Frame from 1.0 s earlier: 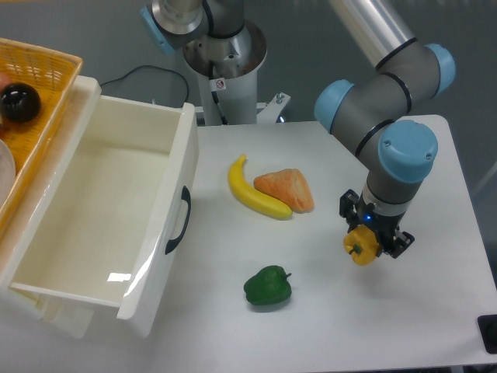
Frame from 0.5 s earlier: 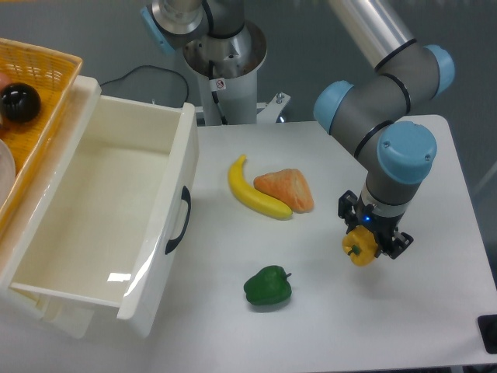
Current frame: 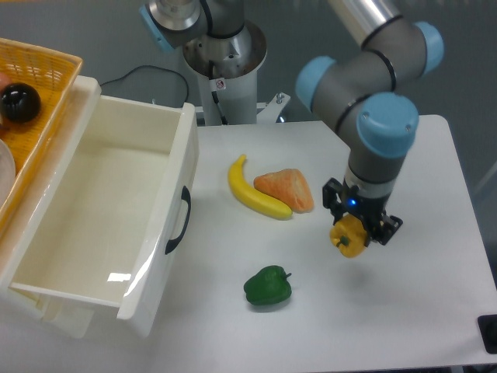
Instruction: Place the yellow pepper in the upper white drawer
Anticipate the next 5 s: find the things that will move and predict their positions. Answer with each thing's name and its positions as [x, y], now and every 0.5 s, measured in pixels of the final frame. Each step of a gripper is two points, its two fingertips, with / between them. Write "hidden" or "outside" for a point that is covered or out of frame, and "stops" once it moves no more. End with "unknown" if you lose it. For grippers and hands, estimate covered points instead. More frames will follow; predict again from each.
yellow bell pepper: [349, 235] [314, 214] [269, 197] [214, 178] [168, 184] [125, 199] [115, 207] [119, 210] [115, 229] [115, 233] [116, 233]
gripper: [374, 244]/[348, 227] [336, 219]/[308, 202] [293, 206]/[263, 190] [241, 183]/[209, 168] [154, 191]/[128, 171] [131, 219]/[110, 196] [126, 227]/[107, 204] [128, 229]/[113, 204] [133, 230]/[113, 197] [132, 231]/[111, 194] [162, 228]/[134, 194]

